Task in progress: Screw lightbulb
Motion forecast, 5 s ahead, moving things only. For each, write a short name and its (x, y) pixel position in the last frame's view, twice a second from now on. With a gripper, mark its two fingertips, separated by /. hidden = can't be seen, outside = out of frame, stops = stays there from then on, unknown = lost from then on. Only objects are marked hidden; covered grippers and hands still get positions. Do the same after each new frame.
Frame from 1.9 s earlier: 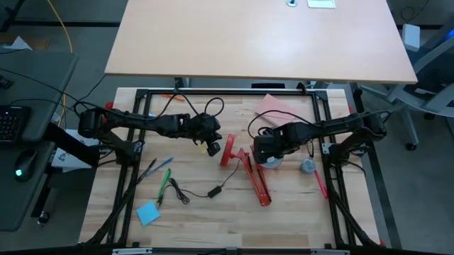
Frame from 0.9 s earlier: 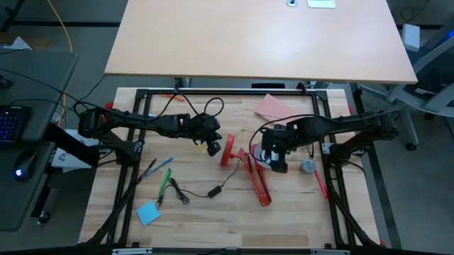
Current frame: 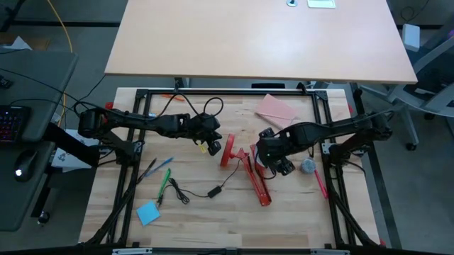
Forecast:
robot's left gripper: (221, 136)/(221, 136) (221, 136)/(221, 136) (221, 136)/(221, 136) (219, 131)/(219, 131) (220, 120)/(220, 120) (219, 119)/(219, 119) (219, 118)/(219, 118) (219, 118)/(219, 118) (212, 101)/(212, 101) (174, 61)/(174, 61) (199, 107)/(199, 107)
robot's right gripper: (273, 164)/(263, 147) (272, 163)/(263, 148) (272, 162)/(266, 149) (268, 160)/(270, 150) (257, 161)/(267, 160) (256, 161)/(266, 159) (257, 161)/(267, 157) (255, 164)/(269, 155) (265, 149)/(275, 133) (290, 93)/(308, 79) (281, 96)/(300, 93)

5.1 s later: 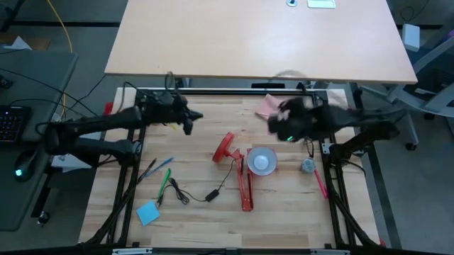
red desk lamp: (245, 165) (245, 165) (233, 156) stops
white lightbulb: (261, 162) (261, 162) (247, 148) (246, 145) hidden hidden hidden hidden hidden hidden hidden
robot's left gripper: (202, 114)/(202, 114) (205, 123)/(205, 123) (204, 127)/(204, 127) (189, 126)/(189, 126) (191, 130)/(191, 130) (193, 131)/(193, 131) (194, 130)/(194, 130) (194, 130)/(194, 130) (195, 135)/(195, 135) (201, 145)/(201, 145) (202, 146)/(202, 146)
robot's right gripper: (272, 114)/(291, 109) (261, 176)/(276, 169) (258, 168)/(270, 156) (245, 153)/(251, 136) (248, 154)/(248, 141) (242, 154)/(245, 142) (240, 151)/(246, 135) (244, 153)/(253, 138) (244, 154)/(253, 141) stops

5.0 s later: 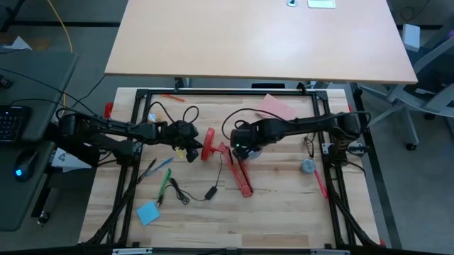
robot's right gripper: (242, 151)/(255, 142) (245, 153)/(252, 143) (252, 153)/(246, 143) (252, 152)/(245, 143) (252, 153)/(245, 143) (254, 149)/(245, 136) (249, 148)/(253, 131) (241, 150)/(250, 138) (243, 153)/(252, 141) (246, 153)/(249, 141) (251, 150)/(244, 142)

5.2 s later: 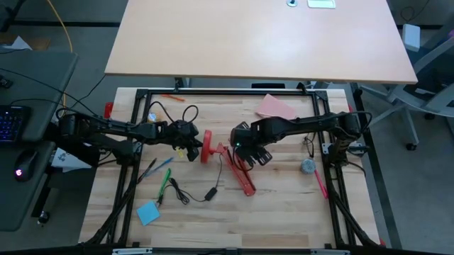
robot's right gripper: (250, 151)/(244, 142) (250, 151)/(243, 140) (253, 146)/(247, 131) (245, 147)/(250, 133) (242, 150)/(249, 137) (243, 152)/(250, 140) (250, 150)/(245, 141) (250, 149)/(243, 140) (252, 151)/(243, 140) (257, 147)/(253, 129) (241, 143)/(254, 133)

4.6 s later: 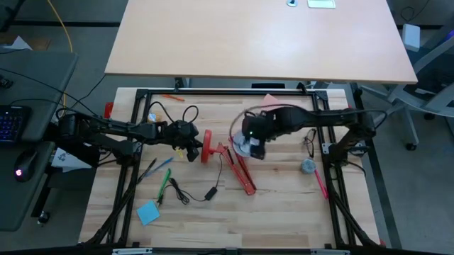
robot's right gripper: (253, 148)/(256, 130) (242, 145)/(254, 134) (242, 153)/(252, 140) (245, 155)/(249, 140) (253, 145)/(245, 138) (255, 135)/(248, 127) (245, 141)/(250, 131) (244, 145)/(249, 135) (243, 145)/(250, 132) (240, 149)/(247, 133) (243, 153)/(249, 137)

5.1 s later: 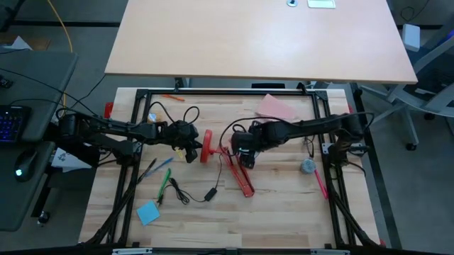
white lightbulb: hidden hidden hidden hidden (278, 123) (278, 127) (276, 138) (273, 150) (266, 159) (258, 166) (254, 169)
robot's left gripper: (202, 146)/(202, 146) (202, 146)/(202, 146) (202, 146)/(202, 146) (198, 139)/(198, 139) (185, 130)/(185, 130) (173, 120)/(173, 120) (172, 116)/(172, 116) (174, 117)/(174, 117) (178, 125)/(178, 125) (181, 133)/(181, 133) (182, 134)/(182, 134)
robot's right gripper: (243, 155)/(248, 139) (245, 154)/(249, 140) (247, 147)/(250, 138) (258, 132)/(263, 123) (277, 119)/(284, 112) (275, 131)/(281, 127) (277, 134)/(285, 131) (272, 143)/(282, 136) (280, 125)/(288, 119) (275, 129)/(279, 122) (278, 138)/(283, 129)

